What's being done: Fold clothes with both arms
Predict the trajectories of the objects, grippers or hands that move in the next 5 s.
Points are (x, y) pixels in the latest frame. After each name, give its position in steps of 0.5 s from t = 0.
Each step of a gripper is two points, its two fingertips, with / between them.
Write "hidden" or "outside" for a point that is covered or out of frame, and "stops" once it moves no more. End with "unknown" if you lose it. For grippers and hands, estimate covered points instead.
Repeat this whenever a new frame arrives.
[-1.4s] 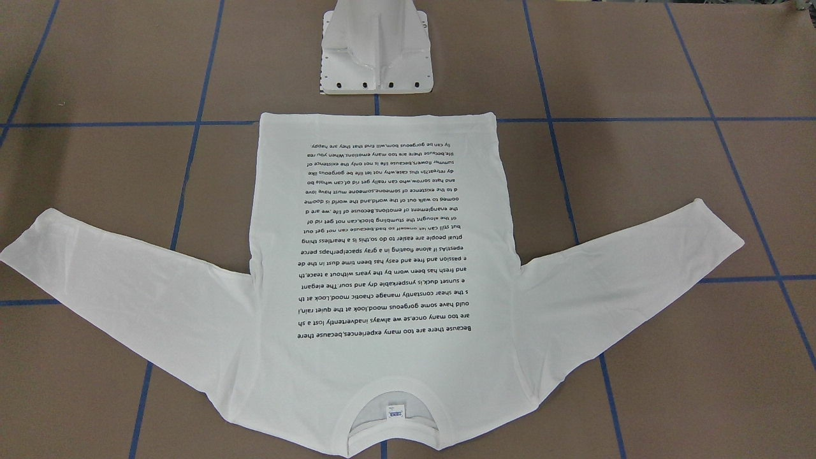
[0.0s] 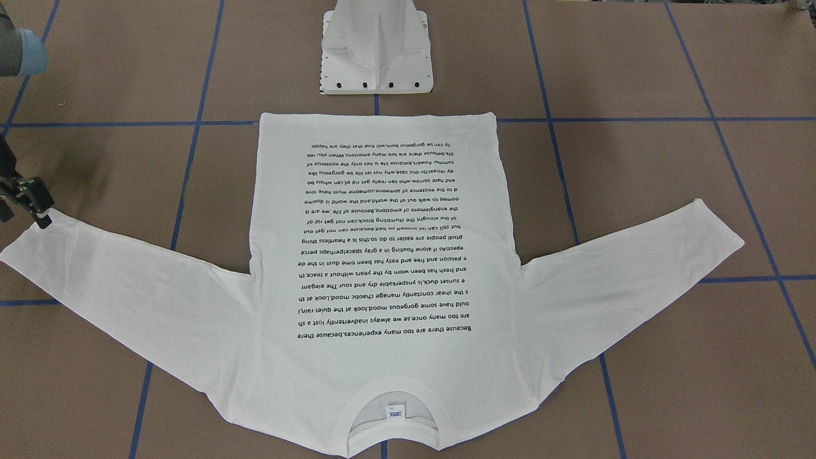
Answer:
white long-sleeve shirt with black text: (380, 284) (380, 284) (380, 284) (380, 284) (382, 285) (384, 286) (390, 287) (401, 286) (411, 286) stops
robot's right gripper: (45, 226)/(7, 219) (51, 228)/(22, 222) (52, 224)/(24, 217) (55, 222)/(32, 217) (49, 220)/(49, 220) (45, 250)/(44, 250) (138, 293)/(137, 293) (325, 281)/(324, 281) (429, 269)/(428, 269) (474, 245)/(474, 245) (508, 230)/(487, 229)

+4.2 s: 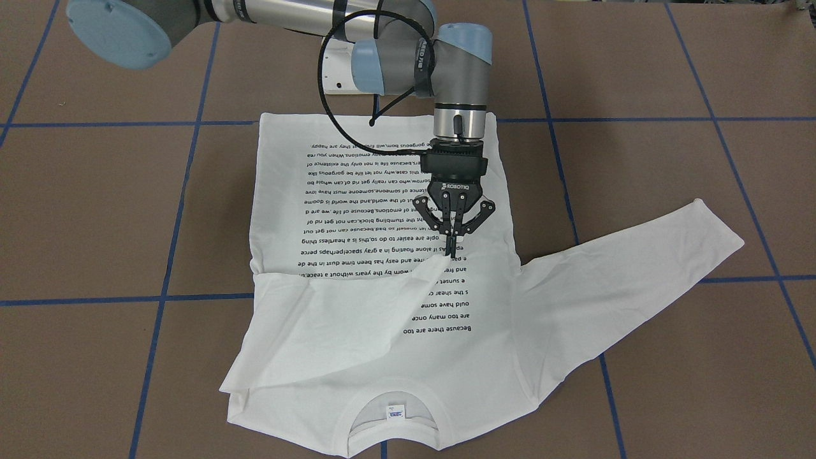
robot's left gripper: outside outside outside outside outside outside/(758, 165) (776, 203)/(730, 193) (733, 210)/(700, 205) (715, 208)/(683, 202) (711, 208)/(683, 203) (705, 208)/(688, 205)
robot's right gripper: (450, 258)/(450, 258) (485, 239)/(483, 239) (519, 226)/(481, 224) (462, 277)/(408, 264) (283, 277)/(218, 273) (46, 228)/outside outside stops

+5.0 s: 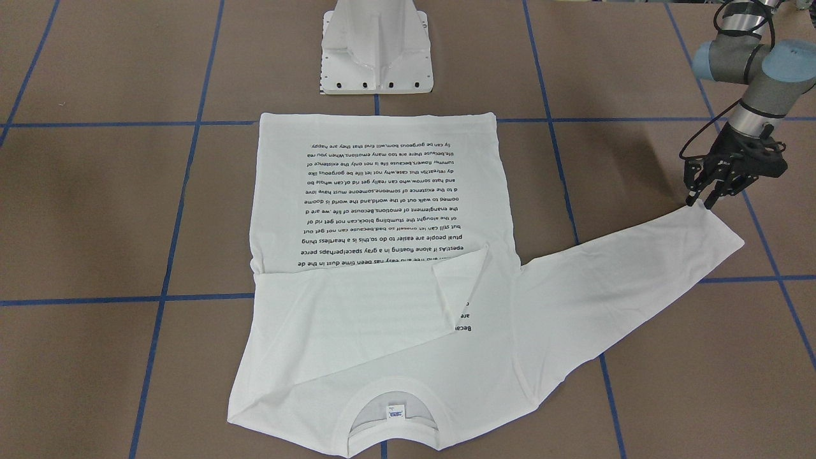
white long-sleeve shirt with black text: (416, 286) (416, 286) (416, 286) (414, 286) (411, 287) (399, 286) (391, 286) stops
robot's left gripper: (705, 208)/(688, 205) (701, 207)/(690, 205) (693, 207)/(693, 207) (673, 213)/(673, 212) (632, 248)/(632, 248) (524, 266)/(524, 266) (395, 255)/(395, 255) (336, 220)/(336, 220) (327, 213)/(313, 208) (387, 228)/(340, 208) (497, 242)/(445, 219)
robot's right gripper: outside outside outside outside outside outside outside outside outside outside (154, 238)/(88, 240)

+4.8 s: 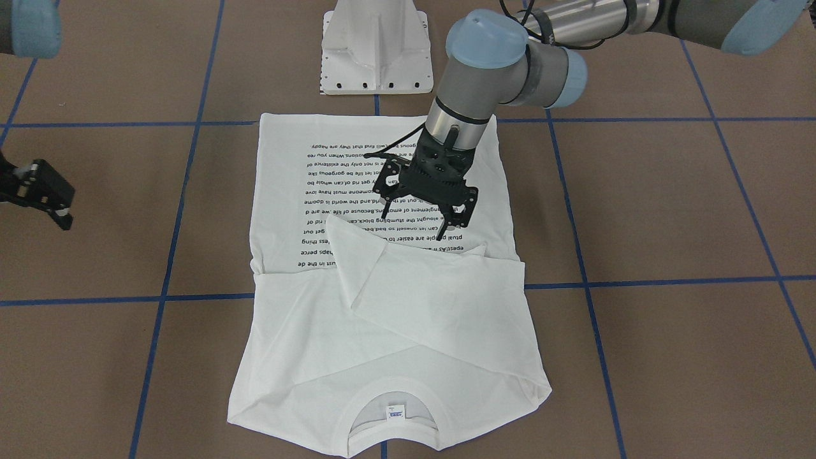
robot's left gripper: (436, 237)/(387, 216) (557, 241)/(504, 214) (624, 226)/(569, 196) (629, 223)/(573, 193) (629, 222)/(574, 192) (629, 222)/(574, 192) (629, 222)/(574, 192) (629, 222)/(573, 192) (626, 220)/(571, 191) (625, 219)/(569, 190) (612, 205)/(558, 182)
robot's right gripper: (68, 225)/outside (232, 254)/(172, 251) (341, 272)/(289, 267) (393, 253)/(346, 248) (395, 252)/(355, 247) (391, 250)/(355, 246) (376, 250)/(354, 247) (353, 257)/(352, 257) (292, 280)/(291, 280) (282, 277)/(249, 274) (278, 209)/(223, 209)

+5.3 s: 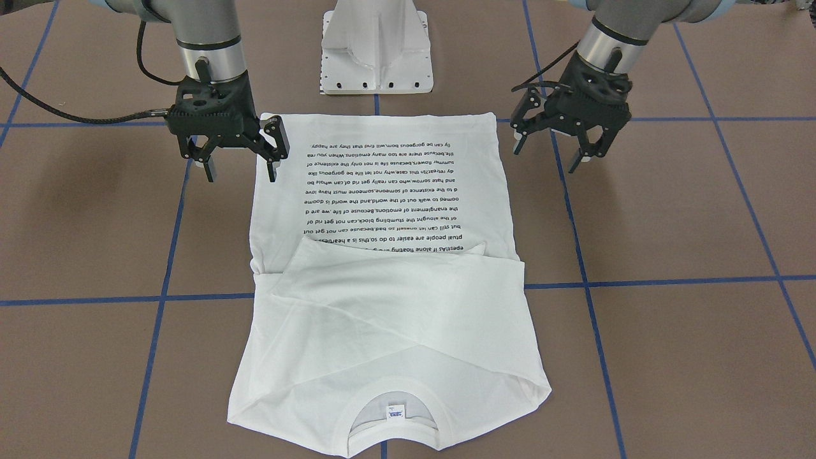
robot's left gripper: (565, 169)/(516, 152) (516, 134)/(474, 125) (503, 119)/(467, 115) (504, 128)/(475, 126) (498, 123)/(474, 121) (494, 122)/(476, 120) (496, 122)/(480, 121) (488, 119)/(486, 119) (483, 112)/(482, 112) stops
robot's right gripper: (271, 180)/(216, 180) (260, 159)/(214, 159) (258, 141)/(214, 141) (259, 140)/(215, 139) (259, 139)/(215, 139) (259, 139)/(216, 139) (259, 139)/(215, 139) (259, 139)/(215, 139) (259, 138)/(216, 136) (273, 126)/(235, 123) (275, 123)/(248, 119)

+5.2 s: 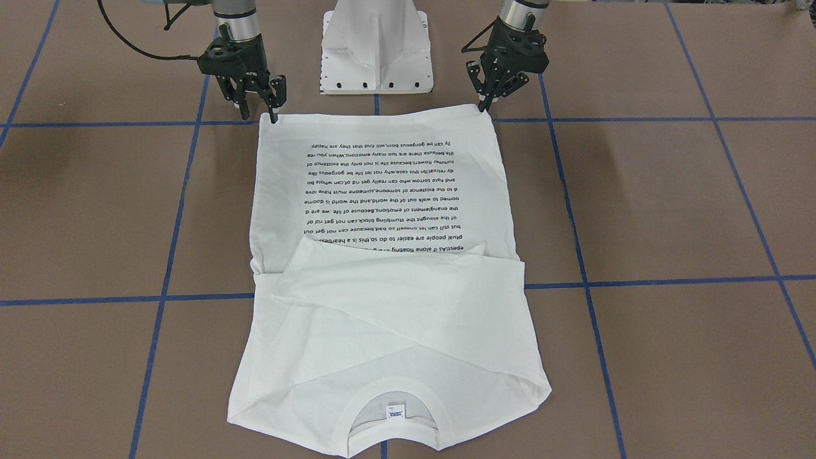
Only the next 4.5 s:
white long-sleeve shirt with black text: (388, 283) (388, 283) (388, 283) (388, 282) (379, 218) (376, 180) (378, 202) (381, 238) (384, 260) (385, 263)
robot's left gripper: (483, 111)/(482, 111) (484, 113)/(483, 113) (484, 112)/(483, 112) (483, 109)/(483, 109) (489, 47)/(488, 47) (500, 7)/(498, 7) (511, 97)/(510, 97) (541, 197)/(539, 197) (534, 283)/(532, 283) (537, 308)/(527, 307)
robot's right gripper: (275, 124)/(248, 120) (276, 122)/(254, 119) (275, 121)/(260, 119) (268, 115)/(267, 115) (241, 52)/(240, 51) (223, 16)/(222, 15) (226, 68)/(225, 68) (220, 161)/(219, 160) (237, 250)/(236, 250) (245, 293)/(234, 290)

